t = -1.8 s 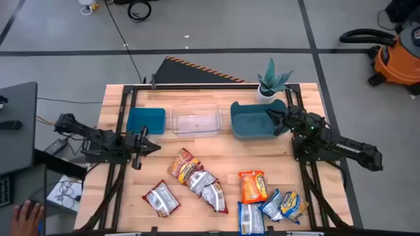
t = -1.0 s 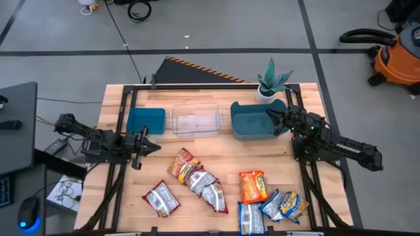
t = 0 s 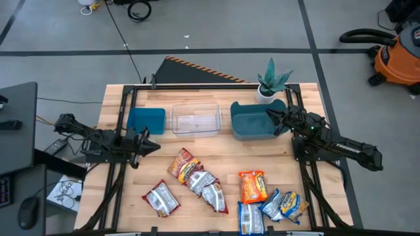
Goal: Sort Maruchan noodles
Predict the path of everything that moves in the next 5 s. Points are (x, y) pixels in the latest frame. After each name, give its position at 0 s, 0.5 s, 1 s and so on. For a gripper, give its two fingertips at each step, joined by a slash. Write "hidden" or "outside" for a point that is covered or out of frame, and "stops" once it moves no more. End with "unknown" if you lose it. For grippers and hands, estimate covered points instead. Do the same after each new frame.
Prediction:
red and silver noodle packet: (201, 180) (201, 180) (201, 180) (201, 180) (201, 180) (201, 180) (201, 180) (201, 180) (200, 179) (201, 177) (202, 172)
robot's right gripper: (265, 110)/(266, 109) (269, 106)/(270, 105) (264, 120)/(263, 119) (242, 137)/(242, 135) (227, 148)/(227, 145) (217, 159)/(216, 157) (219, 179)/(216, 174) (207, 188)/(204, 182) (204, 180)/(202, 176) (205, 176)/(204, 176) (205, 169)/(205, 169)

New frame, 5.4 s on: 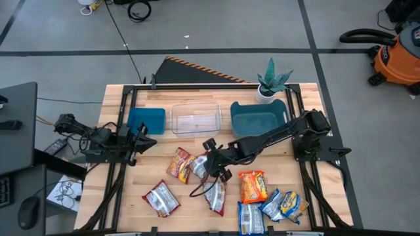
red and silver noodle packet: (203, 165) (199, 146) (199, 130) (200, 117) (203, 123) stops
red and silver noodle packet: (214, 197) (214, 197) (214, 197) (214, 197) (214, 197) (214, 197) (214, 197) (214, 197) (211, 185) (205, 166) (200, 121)
robot's right gripper: (206, 162)/(206, 162) (203, 143)/(203, 143) (200, 113)/(200, 113) (202, 113)/(202, 112) (202, 127)/(202, 123) (198, 156)/(196, 152) (215, 190)/(209, 184) (215, 197)/(210, 192) (211, 189)/(211, 189) (203, 166)/(203, 166) (201, 116)/(201, 116)

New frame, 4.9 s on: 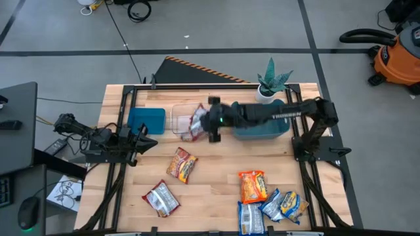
red and silver noodle packet: (199, 122) (205, 116) stops
robot's right gripper: (200, 120)/(200, 120) (204, 112)/(204, 111) (206, 114)/(206, 111) (201, 133)/(200, 130) (199, 156)/(197, 152) (200, 175)/(198, 172) (209, 189)/(205, 184) (208, 180)/(204, 173) (201, 174)/(198, 167) (196, 182)/(192, 175) (190, 191)/(185, 184)

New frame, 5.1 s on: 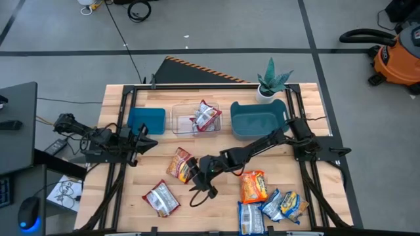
red and yellow noodle packet: (182, 165) (182, 165) (182, 165) (183, 164) (184, 159) (184, 153) (185, 147) (187, 132) (196, 108) (200, 117) (201, 120)
robot's right gripper: (189, 191)/(185, 184) (187, 174)/(184, 167) (193, 161)/(190, 156) (196, 159)/(195, 158) (195, 153)/(195, 153) (192, 149)/(192, 149) (190, 142)/(190, 142) (190, 125)/(190, 125) (198, 102)/(198, 102) (202, 109)/(202, 109) (205, 114)/(205, 112)

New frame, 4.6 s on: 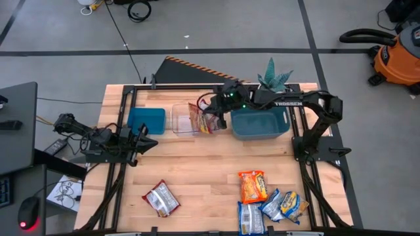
red and yellow noodle packet: (200, 119) (201, 120) (201, 120) (201, 120) (202, 122) (200, 124) (197, 126) (193, 126) (190, 126) stops
robot's left gripper: (157, 142)/(157, 143) (157, 142)/(157, 143) (154, 140)/(153, 141) (154, 140)/(153, 141) (155, 140)/(154, 141) (154, 140)/(154, 141) (155, 140)/(154, 141) (155, 141)/(154, 141) (156, 148)/(155, 148) (155, 158)/(155, 159) (154, 161)/(153, 161)
robot's right gripper: (202, 112)/(202, 112) (206, 115)/(206, 111) (208, 120)/(208, 112) (205, 127)/(205, 118) (200, 113)/(201, 106) (195, 113)/(196, 106) (202, 119)/(203, 112) (195, 115)/(196, 108) (202, 152)/(199, 144) (200, 184)/(196, 176) (186, 200)/(182, 192)

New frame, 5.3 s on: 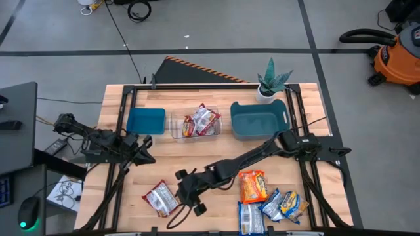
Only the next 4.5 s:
red and silver noodle packet: (161, 199) (161, 199) (161, 198) (160, 197) (161, 193) (168, 170) (179, 136) (183, 123) stops
robot's right gripper: (179, 206)/(175, 198) (176, 207)/(171, 198) (180, 206)/(176, 200) (176, 201)/(173, 194) (175, 191)/(174, 189) (177, 172)/(177, 170) (182, 122)/(182, 121) (185, 112)/(185, 110) (191, 117)/(191, 110) (180, 118)/(180, 111)

